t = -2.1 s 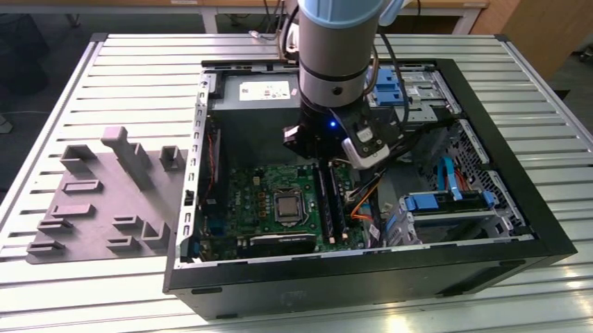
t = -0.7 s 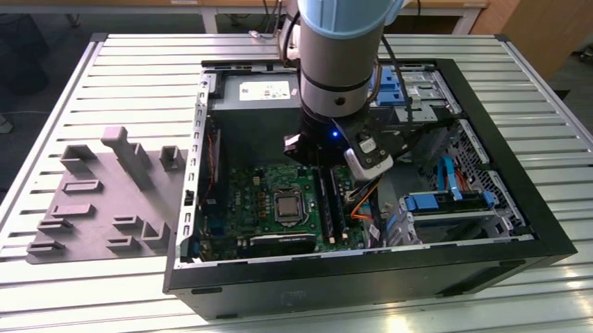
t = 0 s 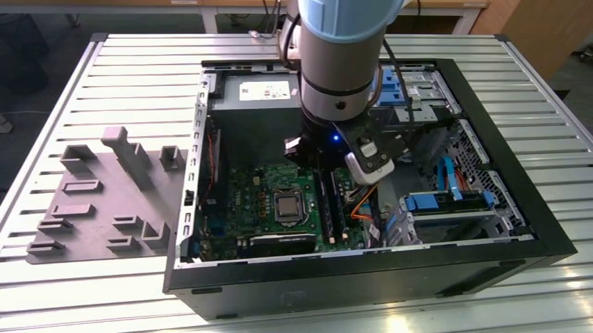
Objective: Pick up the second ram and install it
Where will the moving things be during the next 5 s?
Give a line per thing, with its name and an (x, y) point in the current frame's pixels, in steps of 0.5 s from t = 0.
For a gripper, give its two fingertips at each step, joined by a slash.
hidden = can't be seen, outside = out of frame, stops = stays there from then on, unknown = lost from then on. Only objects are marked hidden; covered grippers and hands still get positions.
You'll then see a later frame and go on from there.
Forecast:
gripper: (326, 178)/(326, 178) (326, 180)/(326, 180) (327, 182)/(326, 182) (327, 184)/(327, 184) (327, 186)/(327, 186) (328, 188)/(327, 188) (328, 190)/(328, 190) stops

